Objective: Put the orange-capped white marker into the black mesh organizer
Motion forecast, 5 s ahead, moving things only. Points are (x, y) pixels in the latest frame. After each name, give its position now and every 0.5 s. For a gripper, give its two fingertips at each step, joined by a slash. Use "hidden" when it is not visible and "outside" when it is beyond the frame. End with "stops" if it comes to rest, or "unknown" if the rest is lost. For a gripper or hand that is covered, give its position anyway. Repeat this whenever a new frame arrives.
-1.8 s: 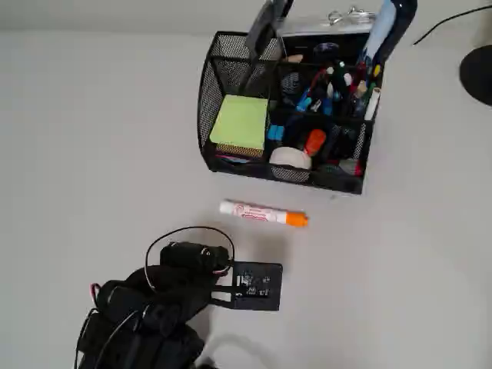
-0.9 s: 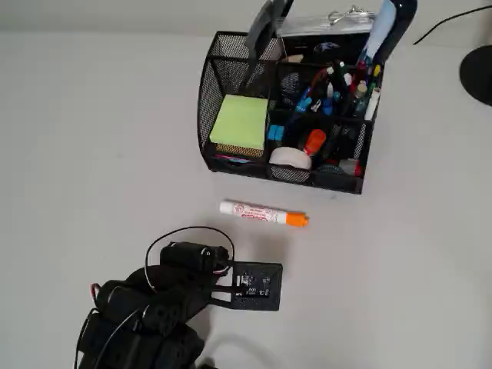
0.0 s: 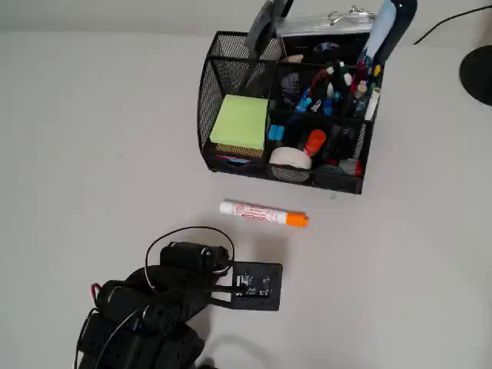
orange-capped white marker: (264, 214) (264, 214) (264, 214) (260, 219) (255, 207) (256, 156) (278, 77) (287, 65) (287, 79) (281, 96) (282, 108)
gripper: (226, 261)/(226, 261) (232, 258)/(234, 243) (240, 232)/(247, 201) (263, 231)/(275, 206) (266, 230)/(270, 222) (264, 159)/(262, 149) (302, 47)/(292, 37) (308, 36)/(297, 30) (311, 73)/(301, 68) (306, 84)/(269, 59) (293, 127)/(291, 118)

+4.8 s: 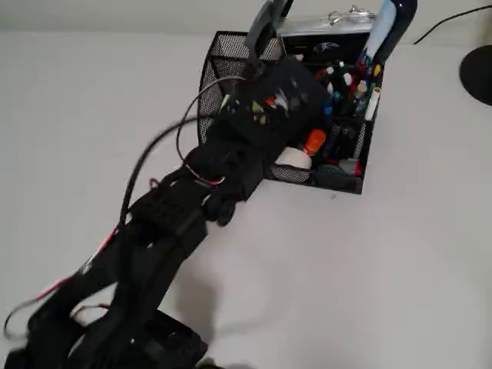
gripper: (298, 87)/(274, 57) (257, 216)/(257, 216) (239, 272)/(239, 272) stops

